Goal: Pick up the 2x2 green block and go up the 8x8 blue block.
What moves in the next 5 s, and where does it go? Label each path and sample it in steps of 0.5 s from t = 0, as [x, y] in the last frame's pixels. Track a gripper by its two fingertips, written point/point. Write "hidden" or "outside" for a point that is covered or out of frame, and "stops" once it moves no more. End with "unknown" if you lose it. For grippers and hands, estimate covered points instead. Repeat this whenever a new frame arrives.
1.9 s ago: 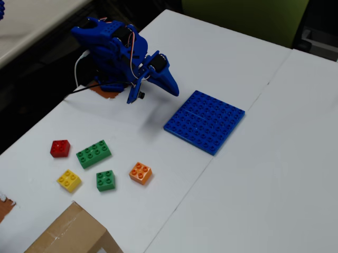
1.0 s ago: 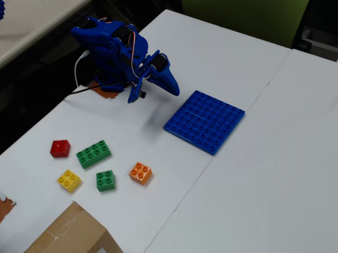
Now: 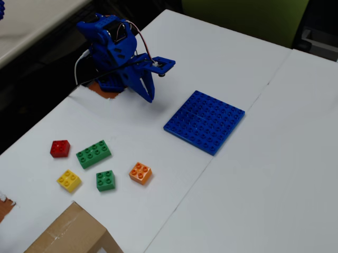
green 2x2 block: [106, 180] [106, 180] [106, 180] [106, 180] [106, 180] [106, 180] [106, 180] [106, 180] [107, 181] hidden [167, 110]
blue robot gripper: [151, 102]/[153, 99] [136, 88]/[139, 85] [119, 124]/[128, 121] [104, 148]/[135, 142] [90, 164]/[129, 157] [89, 176]/[121, 170] [91, 180]/[118, 173] [93, 181]/[117, 175] [97, 182]/[116, 178] [102, 144]/[118, 137] [160, 116]/[171, 104]

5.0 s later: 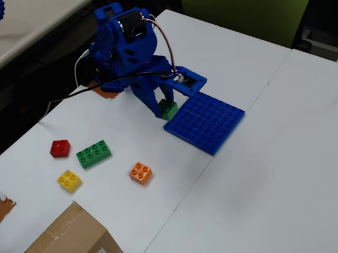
green 2x2 block: [167, 110] [193, 91] [210, 77] [212, 76] [209, 78] [208, 80] [206, 82] stops
blue robot gripper: [160, 116]/[171, 104] [185, 98]/[195, 85] [203, 84]/[213, 71] [204, 83]/[214, 70] [203, 85]/[212, 72] [201, 87]/[210, 74] [199, 89]/[209, 75] [197, 90]/[208, 76] stops

